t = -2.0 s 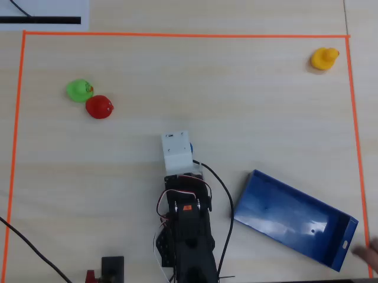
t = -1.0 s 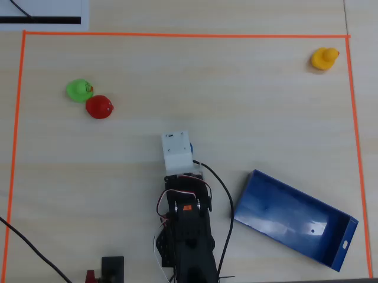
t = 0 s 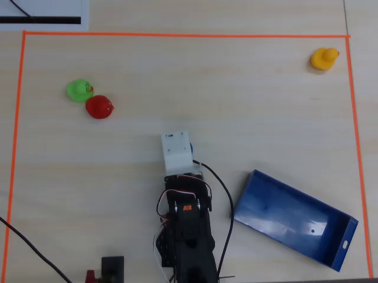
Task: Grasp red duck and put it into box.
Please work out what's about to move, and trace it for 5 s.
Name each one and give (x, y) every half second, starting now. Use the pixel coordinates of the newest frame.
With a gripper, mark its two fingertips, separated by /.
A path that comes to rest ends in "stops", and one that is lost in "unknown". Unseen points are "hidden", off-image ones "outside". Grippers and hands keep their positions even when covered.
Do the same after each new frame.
blue duck: (181, 149) (181, 149) (181, 149) (181, 149) (181, 149) (179, 140) stops
gripper: (183, 175)/(179, 176) (183, 175)/(179, 176) (183, 175)/(179, 176) (180, 176)/(177, 176) (181, 174)/(181, 174) (152, 126)/(146, 127) (128, 101)/(110, 107) (124, 95)/(98, 104) (121, 93)/(95, 101) (114, 94)/(91, 101) (117, 101)/(101, 106)

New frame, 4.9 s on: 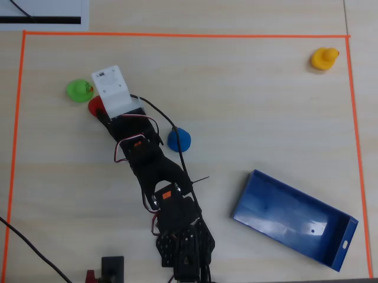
red duck: (102, 107) (103, 106) hidden hidden hidden hidden (294, 219) (289, 221) (282, 219) (278, 218) (278, 218)
gripper: (117, 100)/(101, 106) (117, 101)/(104, 106) (126, 100)/(122, 102) (178, 90)/(173, 90) (306, 127)/(301, 123) (323, 219)/(321, 213) (301, 227)/(299, 222) (311, 224)/(304, 211) (323, 217)/(320, 211) (233, 120)/(233, 120) (186, 173)/(186, 173)

